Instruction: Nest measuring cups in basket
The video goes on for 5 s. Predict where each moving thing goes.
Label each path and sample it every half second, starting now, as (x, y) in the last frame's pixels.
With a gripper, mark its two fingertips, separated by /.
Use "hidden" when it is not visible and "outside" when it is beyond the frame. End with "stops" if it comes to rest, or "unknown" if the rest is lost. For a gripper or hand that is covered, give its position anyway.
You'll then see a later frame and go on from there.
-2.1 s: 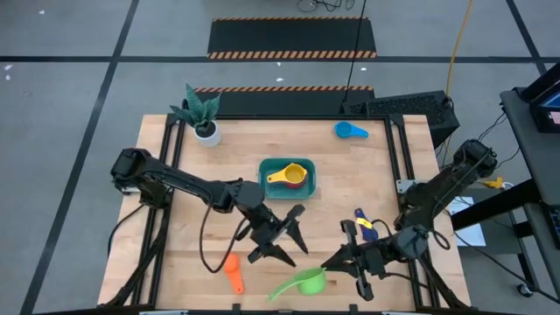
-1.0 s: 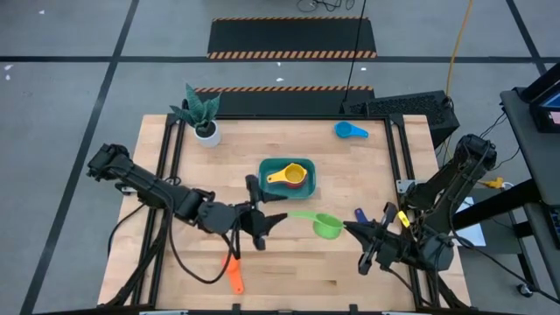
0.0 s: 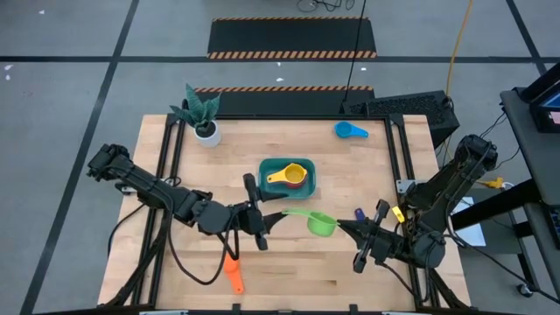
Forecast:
green measuring cup: (317, 222) (318, 220) (317, 220) (314, 216) (304, 196) (294, 174) (289, 167) (290, 172) stops
robot's left gripper: (289, 195)/(291, 210) (291, 202)/(292, 210) (294, 209)/(294, 209) (292, 207)/(292, 208) (286, 193)/(286, 193) (278, 173)/(278, 173) (274, 163)/(274, 164) (275, 169)/(275, 169) stops
robot's right gripper: (338, 222)/(338, 222) (339, 220)/(339, 219) (339, 219)/(339, 219) (340, 219)/(341, 216) (349, 211)/(352, 206) (352, 199)/(356, 194) (357, 175)/(361, 171) (356, 169)/(361, 165) (349, 178)/(353, 173) (345, 181)/(349, 176) (345, 181)/(349, 176)

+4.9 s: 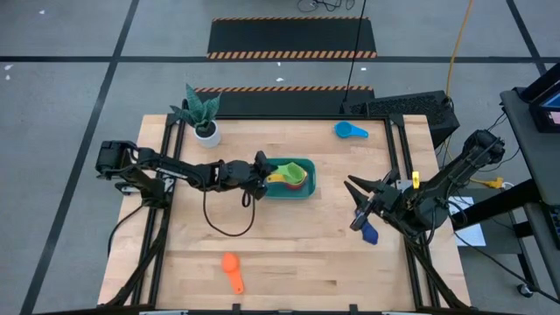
robot's left gripper: (277, 168)/(276, 169) (277, 166)/(273, 173) (275, 155)/(268, 166) (276, 160)/(269, 171) (272, 163)/(266, 176) (275, 158)/(272, 176) (277, 176)/(275, 196) (271, 208)/(269, 230) (264, 217)/(264, 240) (270, 193)/(273, 216) (277, 177)/(278, 197)
robot's right gripper: (345, 181)/(349, 176) (346, 181)/(349, 177) (346, 181)/(349, 177) (346, 182)/(349, 178) (346, 183)/(349, 179) (346, 184)/(349, 179) (340, 190)/(343, 185) (326, 214)/(328, 209) (322, 224)/(324, 219) (322, 224)/(323, 219) (333, 195)/(336, 190)

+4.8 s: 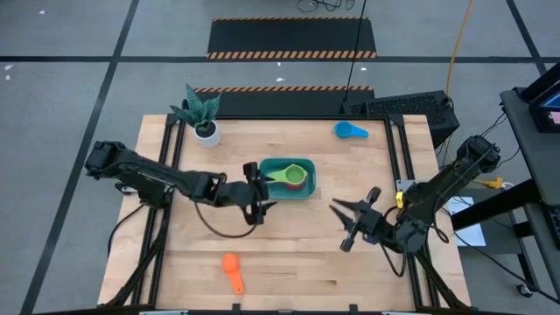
robot's left gripper: (275, 180)/(277, 202) (279, 173)/(280, 193) (283, 177)/(284, 197) (276, 176)/(275, 194) (283, 170)/(282, 189) (283, 170)/(283, 189) (284, 169)/(284, 187) (284, 169)/(283, 187) (281, 171)/(281, 189) (280, 174)/(280, 189) (280, 177)/(280, 185)
robot's right gripper: (330, 205)/(333, 200) (331, 188)/(334, 184) (329, 190)/(332, 186) (327, 192)/(330, 188) stops

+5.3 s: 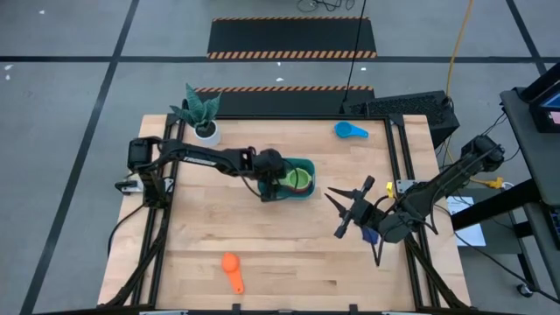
light blue measuring cup: (348, 130) (348, 130) (348, 130) (348, 130) (348, 130) (348, 130) (348, 130) (344, 130) (333, 130) (323, 130) (320, 133)
robot's left gripper: (280, 173)/(280, 186) (276, 163)/(276, 179) (261, 155)/(262, 168) (253, 171)/(254, 182) (252, 172)/(253, 182) (258, 169)/(259, 180) (260, 169)/(260, 180) (263, 167)/(263, 179) (263, 167)/(263, 178) (269, 156)/(270, 168) (283, 160)/(284, 172)
robot's right gripper: (326, 192)/(329, 188) (324, 171)/(327, 167) (339, 156)/(341, 152) (344, 148)/(346, 143) (343, 137)/(344, 129) (348, 136)/(348, 128) (348, 135)/(348, 129) (345, 135)/(345, 132) (337, 135)/(337, 135) (322, 131)/(322, 131) (323, 137)/(323, 137)

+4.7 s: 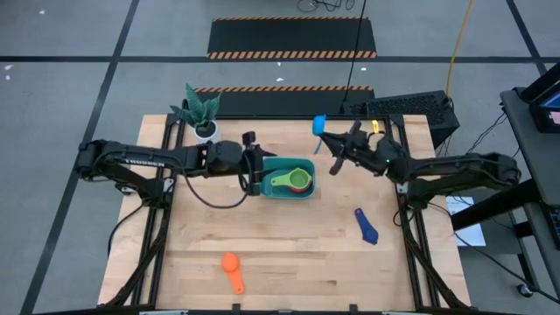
light blue measuring cup: (318, 129) (321, 136) (321, 141) (311, 145) (311, 146) (312, 145) (313, 145) (307, 140) (283, 129) (279, 164) (272, 186)
robot's left gripper: (276, 156)/(277, 169) (284, 150)/(289, 166) (290, 165)/(292, 179) (294, 163)/(297, 175) (296, 169)/(298, 176) (298, 166)/(300, 172) (301, 170)/(302, 172) (294, 161)/(294, 161) (267, 152)/(267, 152) (252, 178)/(252, 178) (248, 190)/(248, 190)
robot's right gripper: (320, 133)/(320, 133) (326, 141)/(326, 141) (327, 146)/(327, 146) (316, 152)/(316, 152) (317, 153)/(317, 153) (317, 153)/(317, 153) (317, 153)/(317, 153) (315, 157)/(315, 153) (315, 163)/(317, 151) (309, 171)/(315, 158) (308, 210)/(311, 202)

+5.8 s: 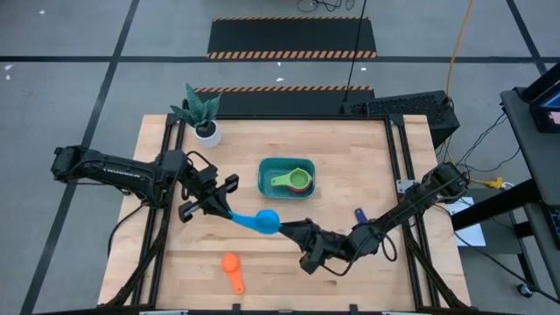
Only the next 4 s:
light blue measuring cup: (261, 221) (260, 223) (260, 217) (261, 208) (262, 204) (262, 197) stops
robot's left gripper: (233, 218)/(232, 219) (236, 215)/(235, 215) (238, 207)/(238, 207) (245, 192)/(244, 192) (246, 186)/(246, 186) (245, 181)/(245, 181) (244, 178)/(244, 178) (244, 180)/(244, 180) (244, 183)/(243, 184)
robot's right gripper: (279, 224)/(280, 227) (278, 224)/(278, 226) (276, 218)/(276, 220) (277, 217)/(276, 220) (276, 214)/(275, 216) (275, 207)/(274, 209) stops

